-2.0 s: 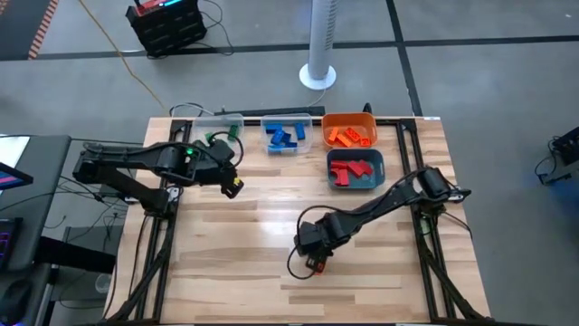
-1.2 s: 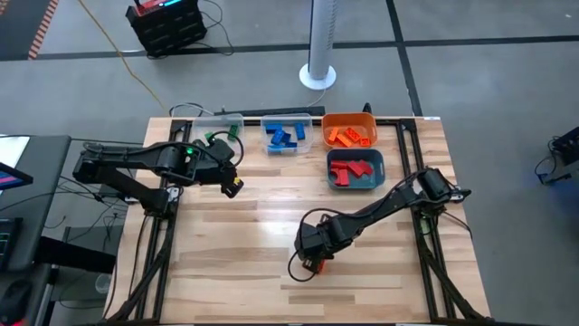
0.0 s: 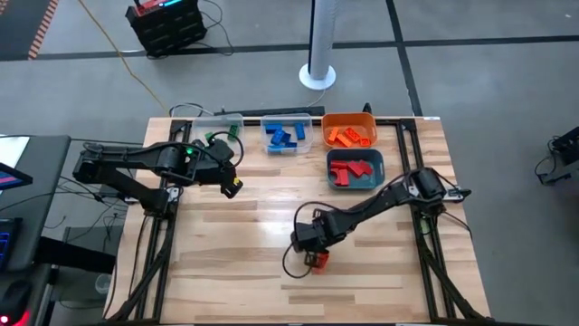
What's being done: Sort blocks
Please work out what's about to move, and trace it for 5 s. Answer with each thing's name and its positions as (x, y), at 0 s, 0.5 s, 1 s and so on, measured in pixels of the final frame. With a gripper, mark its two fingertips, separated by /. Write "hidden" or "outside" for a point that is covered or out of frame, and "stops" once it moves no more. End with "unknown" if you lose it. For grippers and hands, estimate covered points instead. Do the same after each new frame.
small green block: (309, 261) (284, 202) (267, 174) (271, 180) (276, 188) (281, 199) (281, 198) (271, 185) (245, 158) hidden (208, 148)
robot's left gripper: (226, 160)/(235, 170) (234, 167)/(240, 179) (246, 166)/(251, 178) (259, 161)/(261, 180) (279, 179)/(277, 198) (284, 192)/(281, 209) (288, 194)/(286, 205) (286, 189)/(285, 195) (251, 159)/(252, 164) (224, 142)/(227, 145) (220, 136)/(225, 141)
robot's right gripper: (309, 241)/(311, 235) (285, 207)/(287, 201) (266, 180)/(268, 176) (266, 179)/(266, 176) (280, 192)/(278, 190) (285, 200)/(281, 199) (285, 202)/(282, 201) (285, 196)/(280, 195) (286, 161)/(284, 160) (278, 180)/(280, 176) (301, 209)/(302, 198)

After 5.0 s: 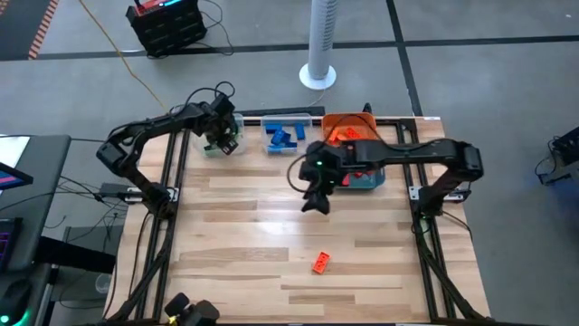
orange block: (320, 263) (320, 263) (320, 263) (320, 263) (319, 256) (315, 222) (311, 188) (324, 162) (338, 142) stops
robot's left gripper: (220, 136)/(225, 141) (227, 118)/(236, 126) (236, 150)/(246, 158) (239, 169)/(249, 177) (234, 171)/(244, 179) (232, 174)/(242, 182) (233, 173)/(243, 182) (234, 173)/(244, 181) (239, 171)/(247, 181) (236, 172)/(242, 181) (230, 169)/(235, 174)
robot's right gripper: (301, 209)/(302, 198) (325, 228)/(319, 213) (337, 257)/(325, 244) (324, 266)/(313, 254) (324, 269)/(313, 257) (321, 263)/(315, 256) (313, 214)/(311, 209) (336, 142)/(339, 139) (339, 140)/(348, 135) (357, 125)/(367, 118) (380, 148)/(387, 143)

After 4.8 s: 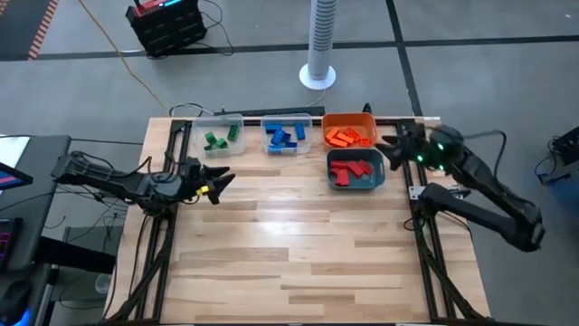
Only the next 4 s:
robot's left gripper: (231, 168)/(237, 174) (231, 169)/(233, 173) (231, 177)/(233, 179) (228, 184)/(229, 186) (228, 183)/(229, 185) (228, 183)/(229, 185) (223, 173)/(225, 175) stops
robot's right gripper: (373, 143)/(381, 136) (380, 154)/(385, 150) (376, 164)/(379, 159) (365, 165)/(369, 160) (366, 162)/(372, 155) stops

